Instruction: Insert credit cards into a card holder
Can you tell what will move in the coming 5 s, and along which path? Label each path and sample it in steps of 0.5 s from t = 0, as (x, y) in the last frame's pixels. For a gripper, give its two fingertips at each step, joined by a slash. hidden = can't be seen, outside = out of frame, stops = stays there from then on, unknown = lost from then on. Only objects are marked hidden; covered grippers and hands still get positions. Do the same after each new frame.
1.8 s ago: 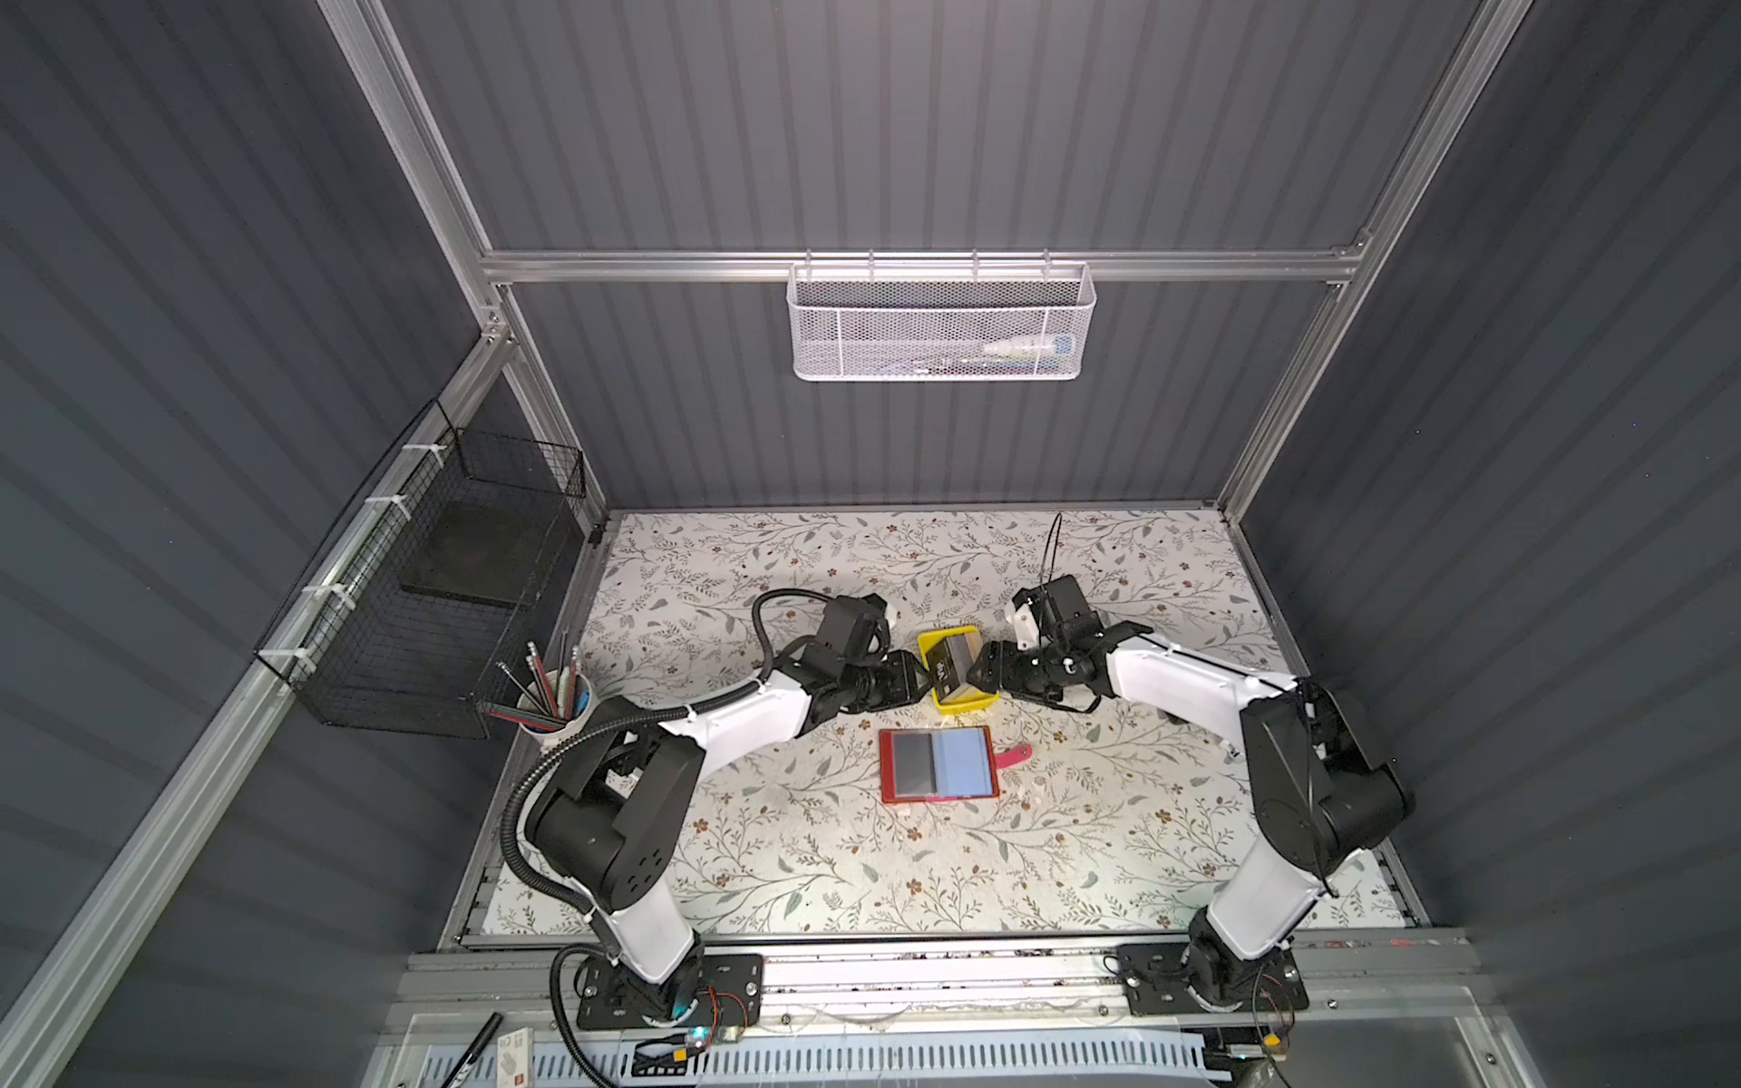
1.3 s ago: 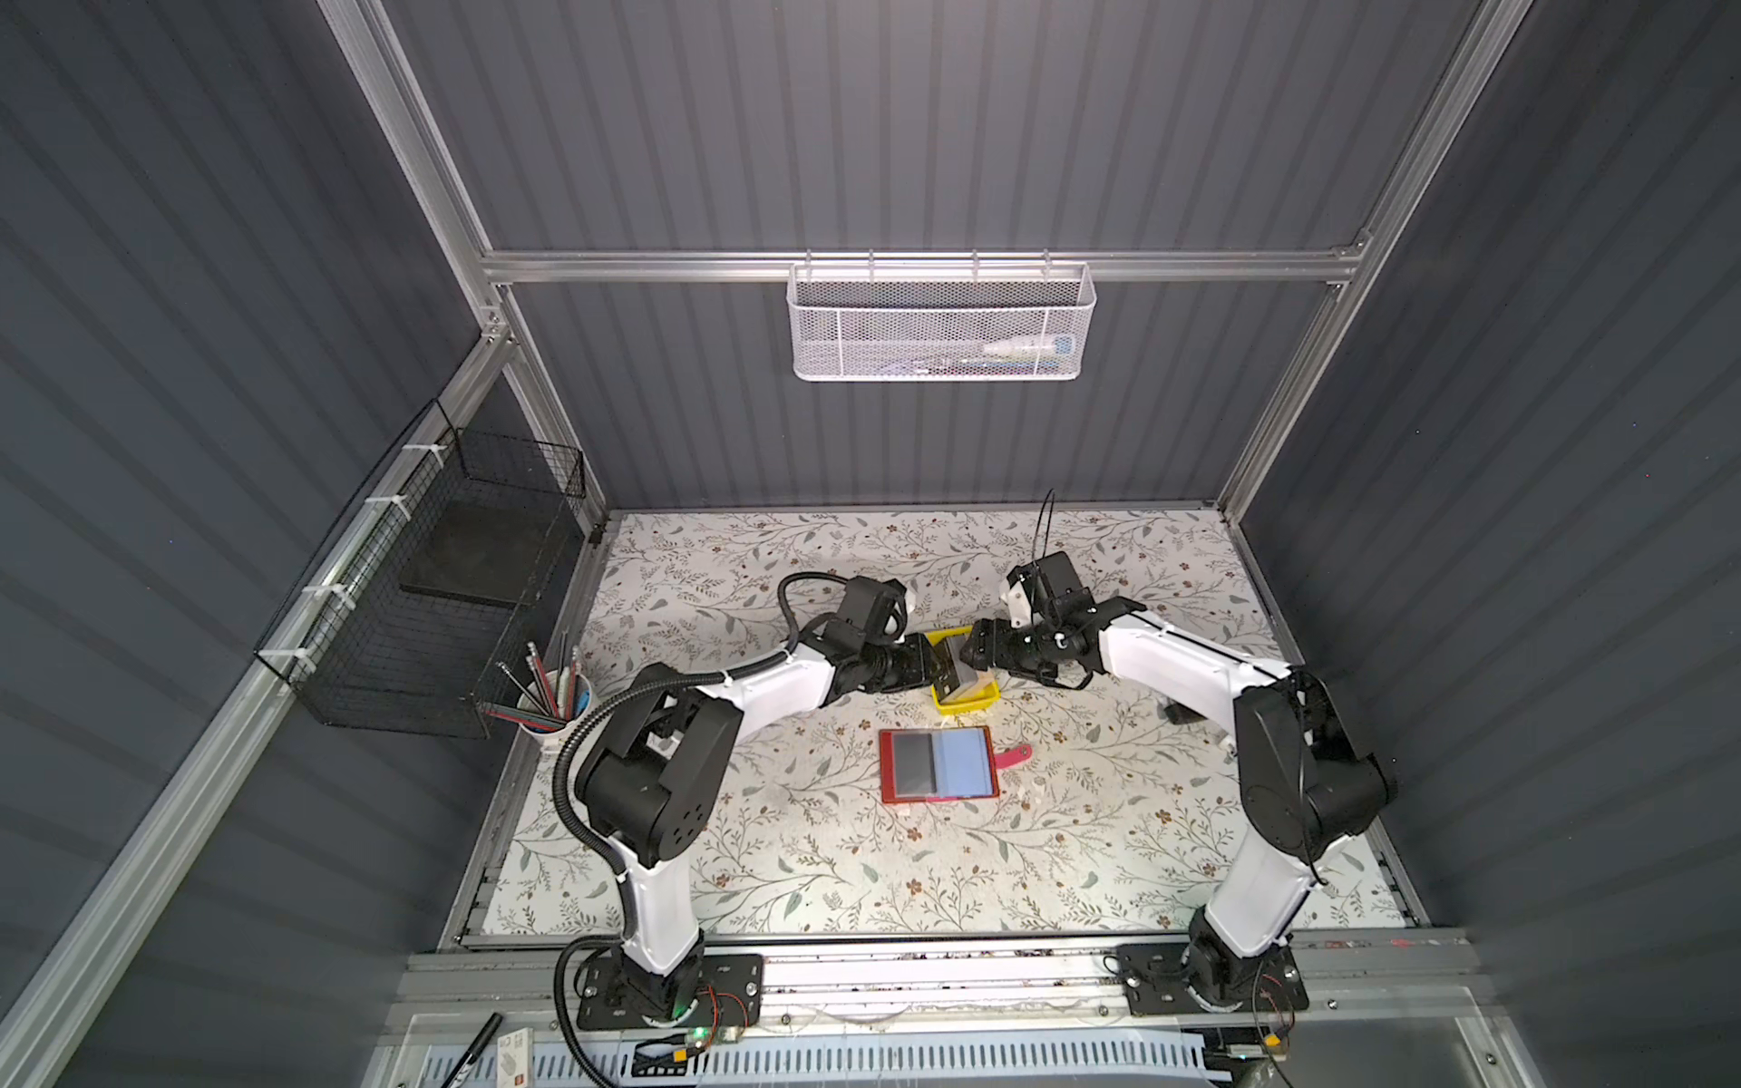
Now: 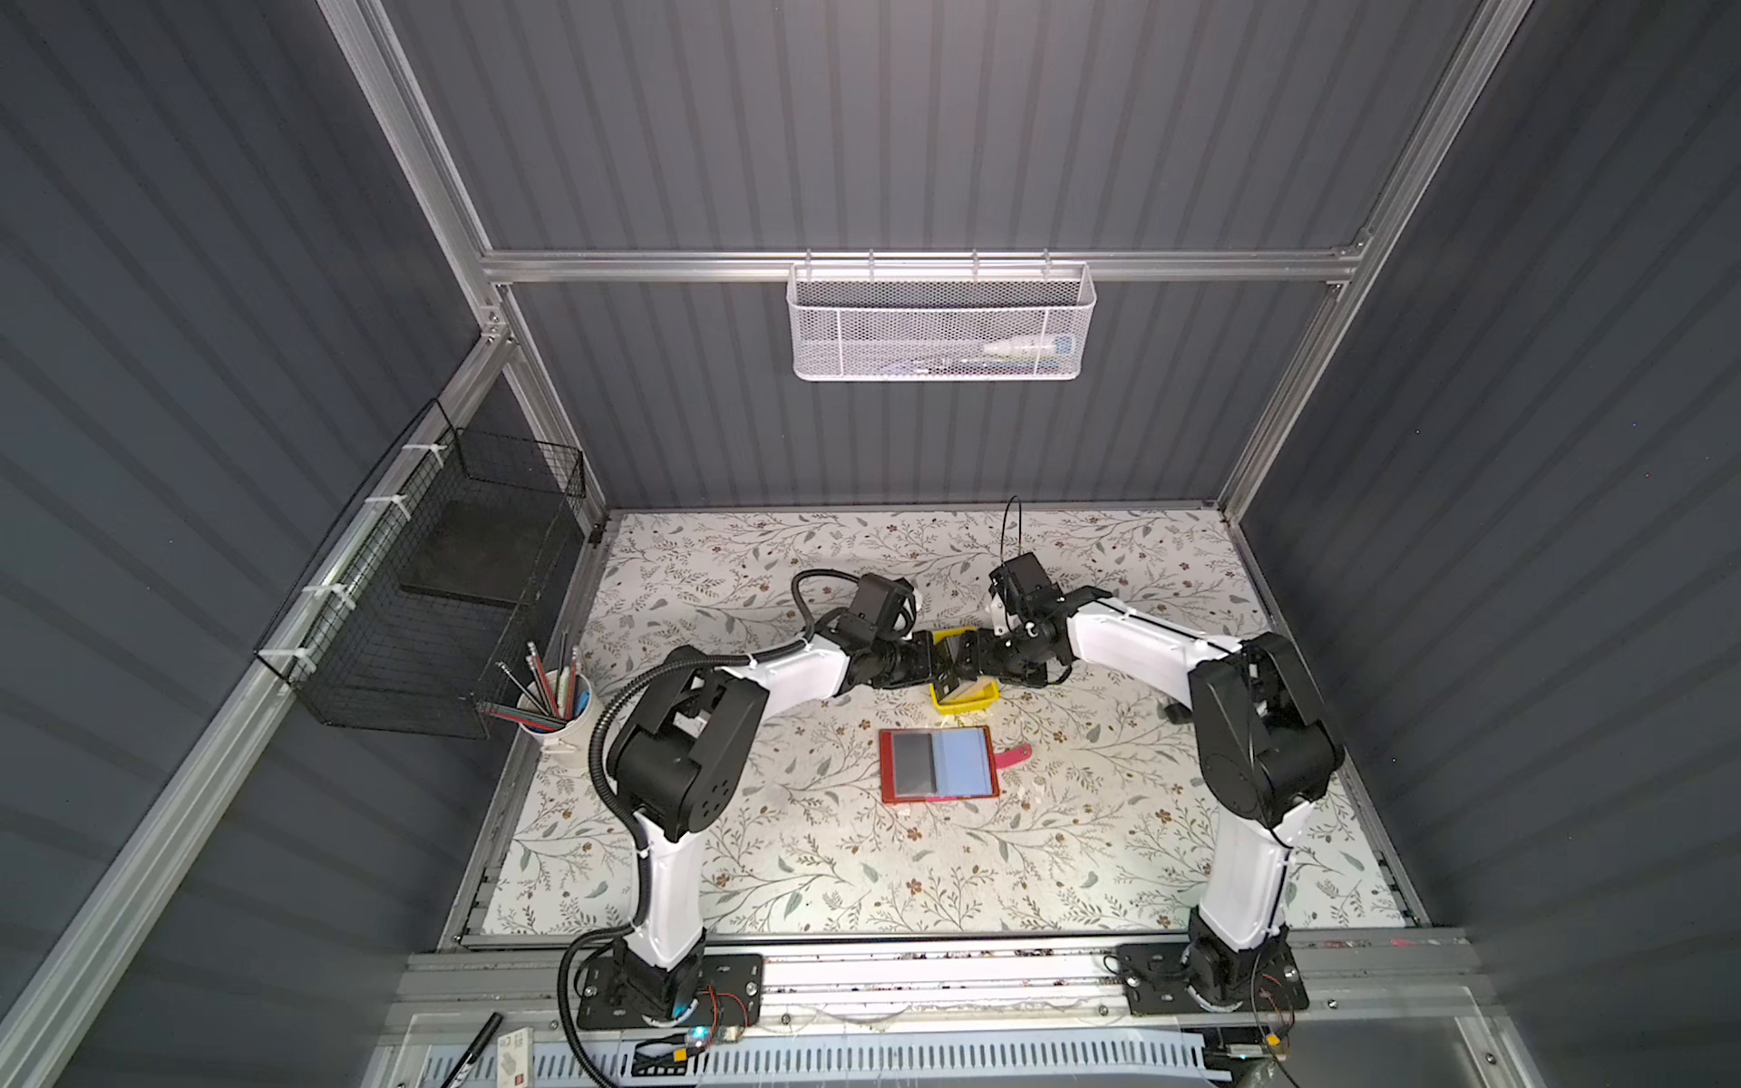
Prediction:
black credit card: (944, 664) (944, 664) (944, 664) (946, 662) (950, 661) (953, 661) (955, 661) (955, 661) (955, 658) (965, 659) (986, 675)
right gripper: (955, 666)/(958, 645) (953, 666)/(955, 645) (952, 669)/(955, 647) (954, 664)/(957, 644) (959, 660)/(961, 642) (962, 657)/(964, 640) (966, 653)/(966, 636) (960, 656)/(963, 639) (960, 656)/(963, 645) (973, 667)/(975, 659) (995, 695)/(998, 688)

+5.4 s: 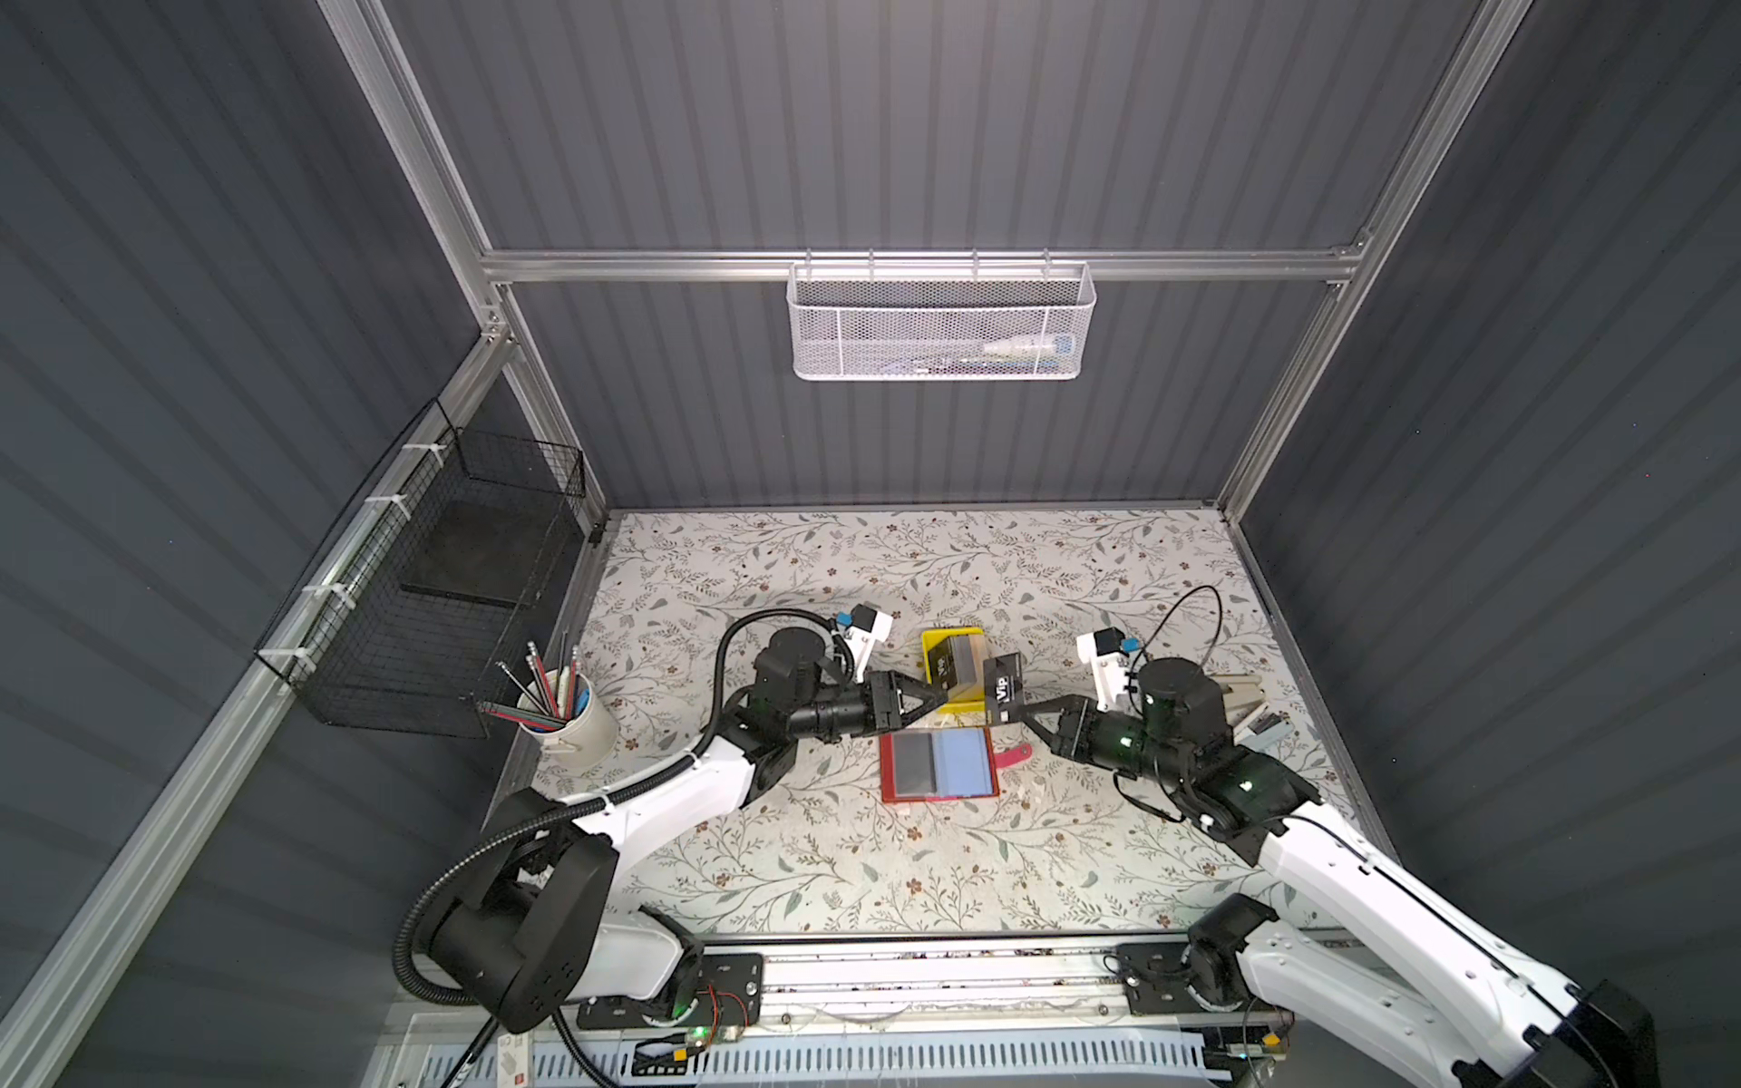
black credit card: (1004, 685) (990, 675) (977, 677) (977, 677) (959, 704) (941, 732) (923, 750) stops
left gripper: (944, 702)/(944, 688) (958, 685)/(958, 672) (969, 683)/(969, 669) (969, 680)/(969, 672) (949, 704)/(949, 696) (930, 729)/(930, 721) (914, 745)/(914, 737) (911, 748)/(911, 740) stops
right gripper: (1015, 713)/(1017, 707) (998, 704)/(1001, 699) (987, 707)/(987, 702) (990, 710)/(990, 699) (994, 736)/(996, 726) (998, 762)/(1001, 753) (999, 773)/(1002, 761) stops

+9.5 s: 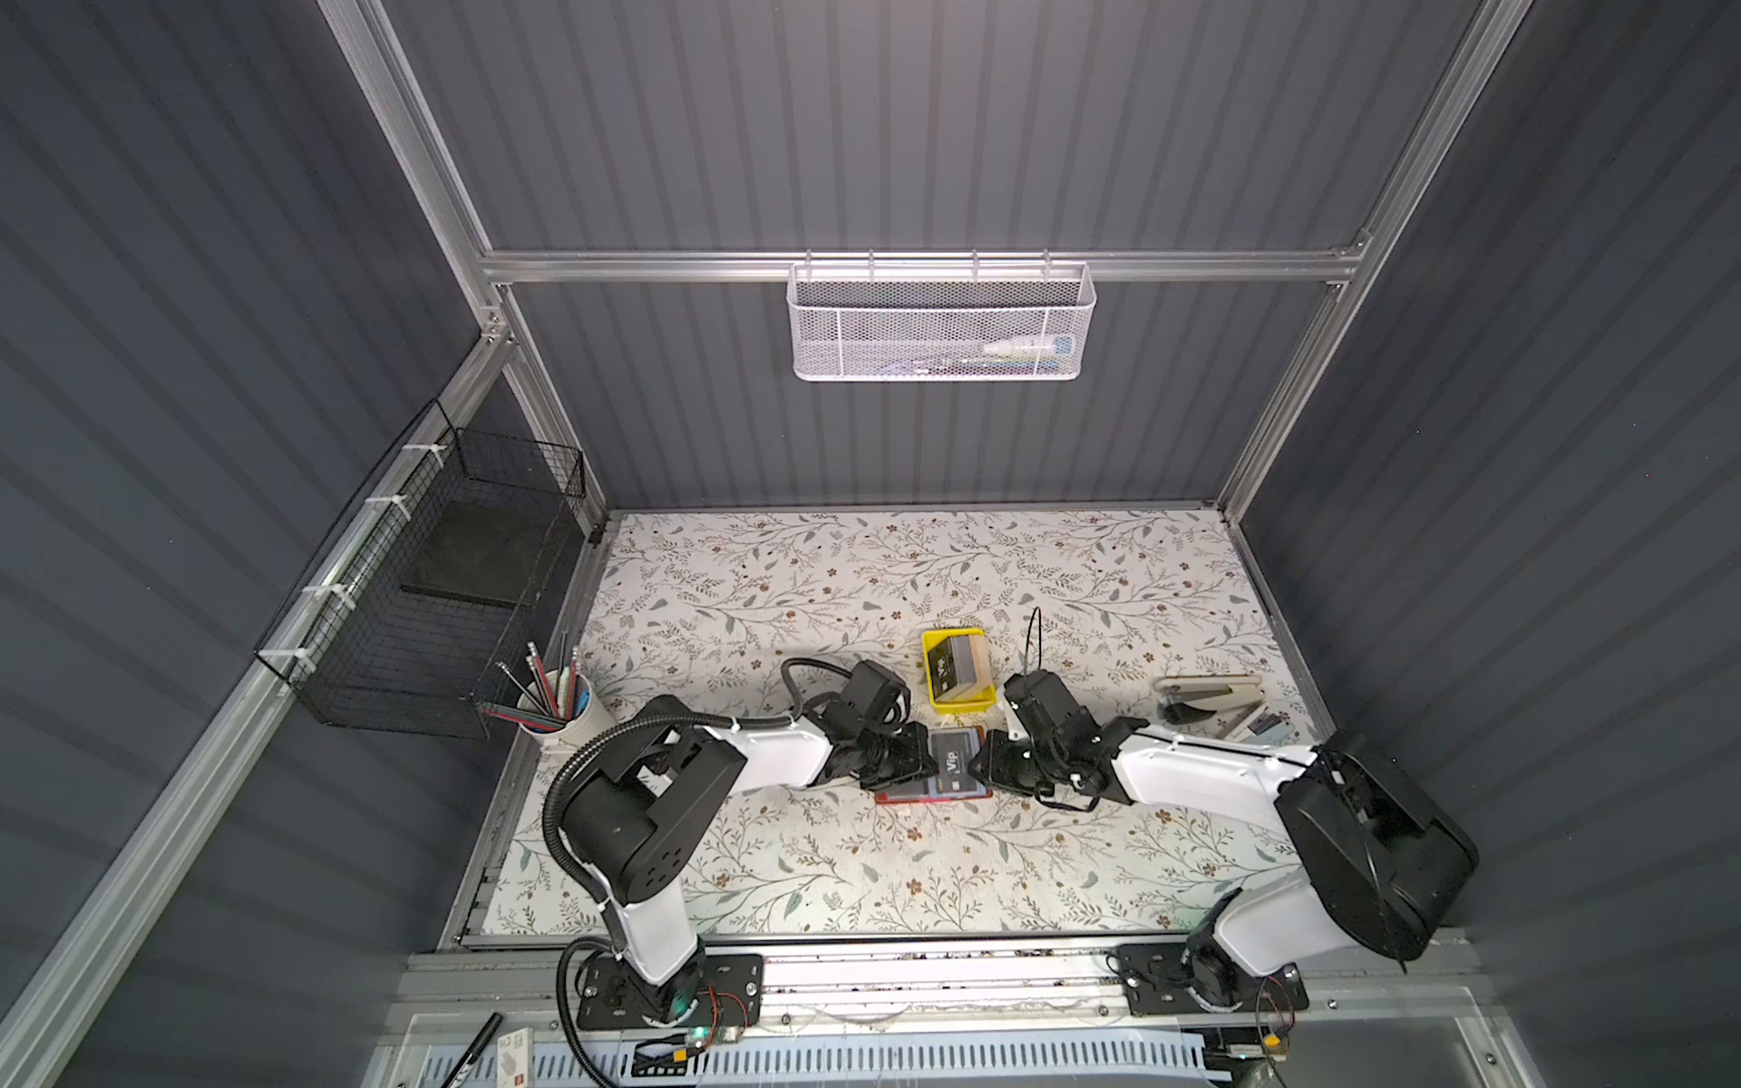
black credit card: (949, 759) (949, 759) (949, 759) (949, 759) (949, 759) (949, 757) (947, 756) (944, 756) (931, 759) (916, 762) (911, 763)
left gripper: (939, 770)/(936, 759) (939, 770)/(936, 759) (938, 770)/(935, 759) (936, 771)/(933, 759) (934, 772)/(931, 759) (933, 772)/(930, 759) (933, 771)/(930, 758) (933, 768)/(930, 754) (916, 751)/(913, 741) (907, 756)/(904, 746) (896, 759)/(893, 748)
right gripper: (969, 767)/(974, 753) (963, 763)/(968, 752) (961, 763)/(966, 752) (962, 766)/(967, 754) (963, 769)/(968, 756) (961, 766)/(966, 752) (952, 759)/(957, 747) (941, 753)/(947, 743) (926, 754)/(932, 743) (919, 759)/(924, 748) (934, 757)/(938, 745)

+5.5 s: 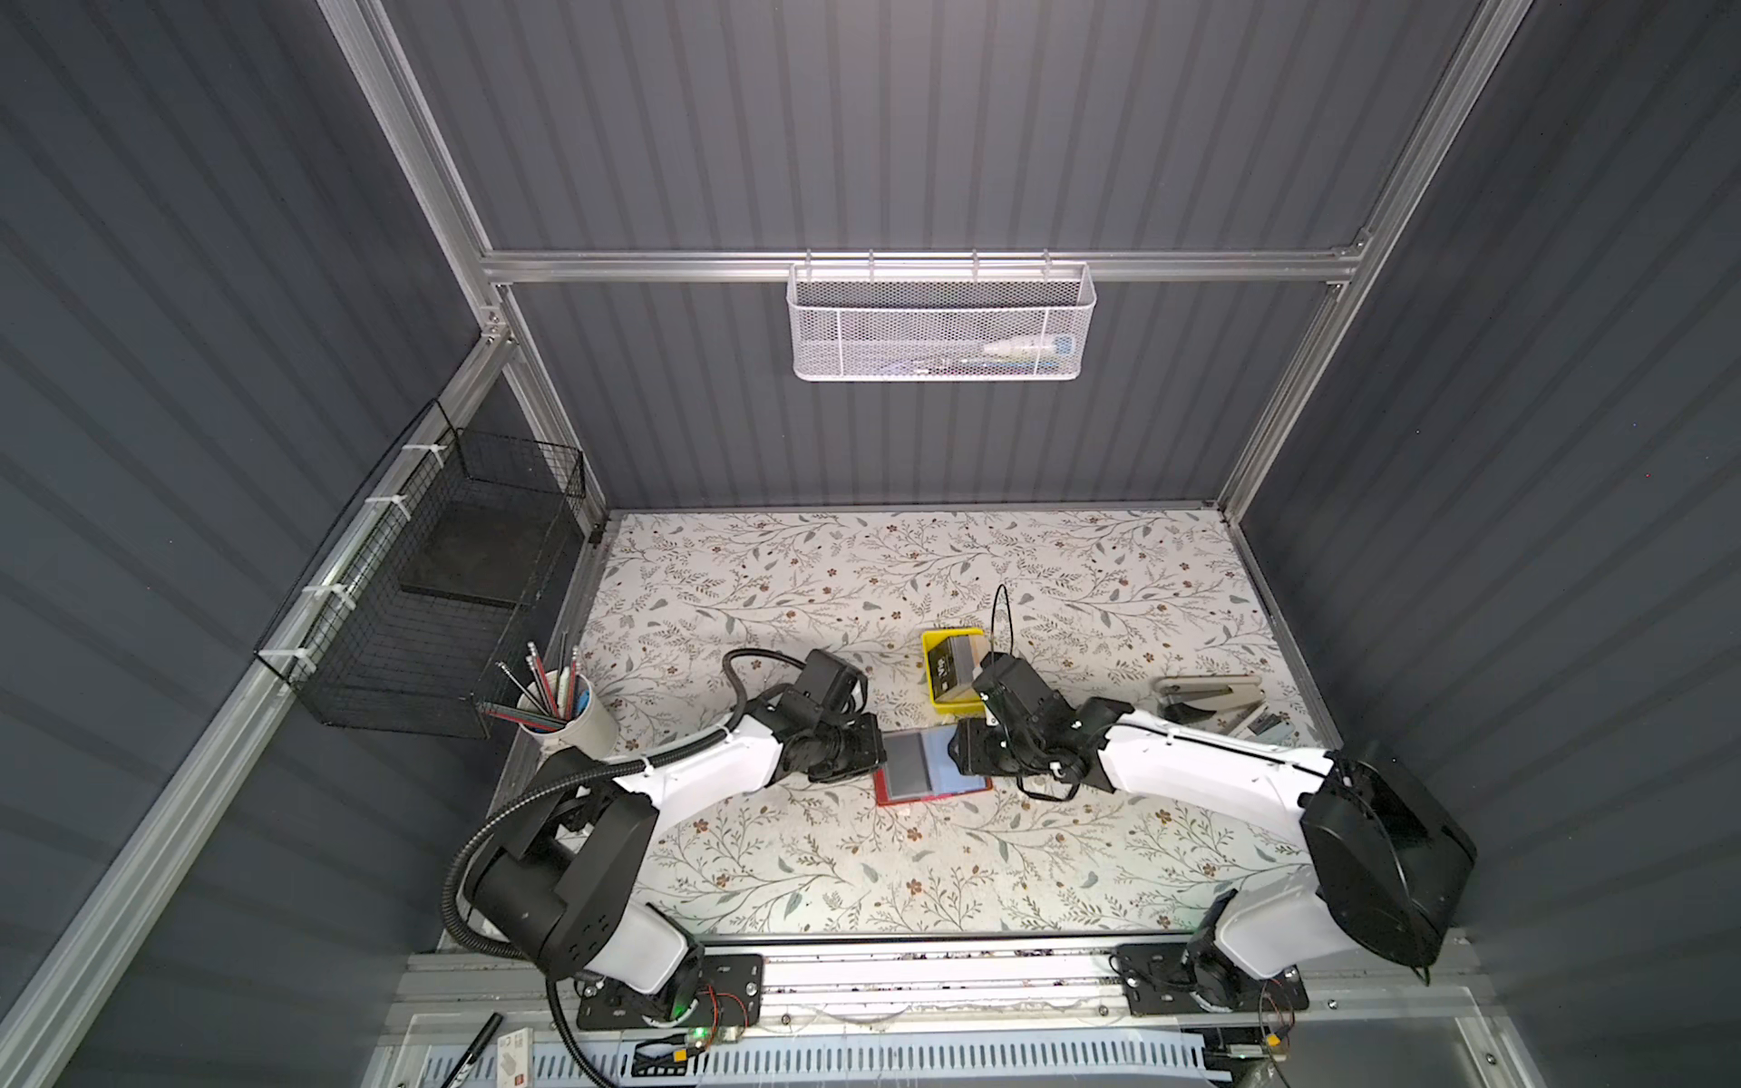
left gripper: (884, 762)/(881, 751) (900, 737)/(897, 725) (915, 713)/(912, 700) (930, 688)/(928, 675) (934, 683)/(931, 668) (936, 682)/(933, 664) (940, 677)/(938, 654) stops
right gripper: (949, 756)/(952, 743) (959, 733)/(962, 719) (969, 709)/(972, 695) (979, 685)/(982, 672) (969, 675)/(974, 660) (961, 673)/(967, 656) (959, 668)/(964, 650) stops

